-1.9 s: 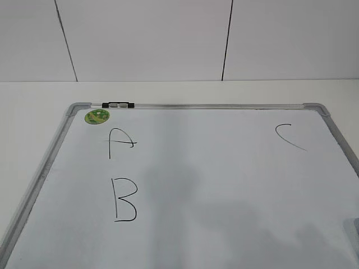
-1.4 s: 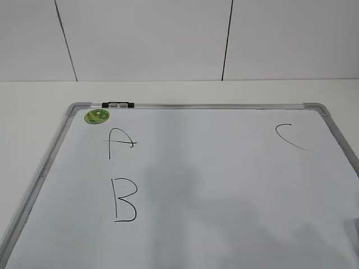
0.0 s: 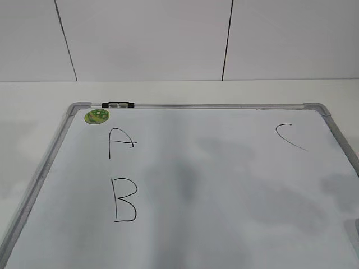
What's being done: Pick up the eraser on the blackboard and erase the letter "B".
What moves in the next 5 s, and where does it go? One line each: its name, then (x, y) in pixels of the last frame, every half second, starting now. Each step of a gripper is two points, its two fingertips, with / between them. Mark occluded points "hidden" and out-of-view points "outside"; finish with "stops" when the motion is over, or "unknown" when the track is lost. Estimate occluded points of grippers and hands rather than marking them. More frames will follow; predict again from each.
left gripper: outside outside (17, 159)/(31, 160) (28, 168)/(43, 170) (33, 170)/(45, 171) (38, 170)/(45, 170) stops

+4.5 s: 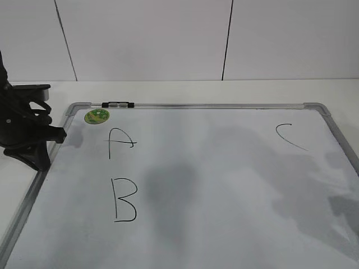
white eraser: hidden hidden hidden hidden hidden hidden hidden (204, 180) (169, 184) (153, 190) (132, 208)
right gripper: outside outside outside outside outside outside outside (180, 178)/(219, 165) (147, 186)/(184, 169) (131, 194)/(166, 174) (108, 214)/(145, 189)

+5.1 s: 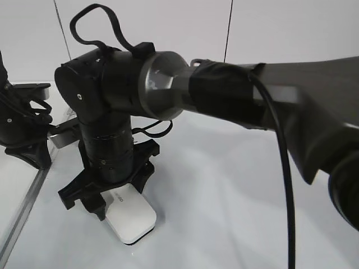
white eraser: (126, 213) (150, 187) (144, 193) (120, 217) (104, 234) (131, 203) (143, 188) (107, 226) (122, 209) (137, 190) (172, 163)
right gripper: (102, 220)/(139, 194) (128, 189)/(164, 172) (121, 196)/(157, 176) (95, 224)/(132, 195) (76, 244)/(117, 212) (106, 208)/(143, 185) (121, 191)/(157, 171) (80, 235)/(119, 204) (97, 215)/(135, 190) (111, 193)/(150, 172) (145, 163)/(186, 145)

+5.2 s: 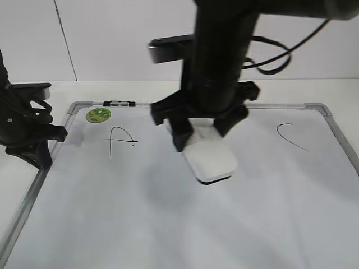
white eraser: (206, 154) (340, 162) (358, 157) (353, 162) (349, 165) (348, 169) (346, 172) (345, 175) stops
left gripper: (39, 169)/(47, 169) (39, 169)/(47, 169) (39, 169)/(47, 169) (39, 169)/(47, 169) (39, 169)/(47, 169) (39, 169)/(47, 169) (39, 169)/(47, 169) (39, 169)/(47, 169) (39, 169)/(47, 169) (37, 168)/(47, 168) (30, 164)/(44, 165)
right gripper: (179, 151)/(222, 137) (319, 156)/(354, 150) (351, 151)/(358, 149) (341, 158)/(358, 156) (334, 164)/(358, 161) (333, 168)/(358, 165) (330, 172)/(358, 170) (329, 172)/(358, 170) (333, 143)/(358, 141) (325, 122)/(358, 120) (324, 121)/(358, 120)

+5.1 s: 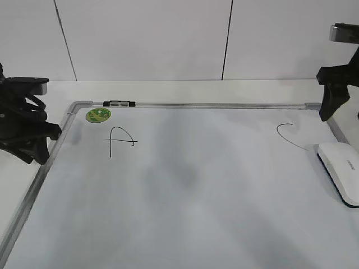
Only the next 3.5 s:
left gripper: (29, 163)/(43, 164) (14, 145)/(27, 146) (0, 140)/(10, 142) outside outside outside outside outside
right gripper: (324, 121)/(358, 120) (331, 111)/(358, 111) (345, 96)/(358, 95) outside outside outside outside outside

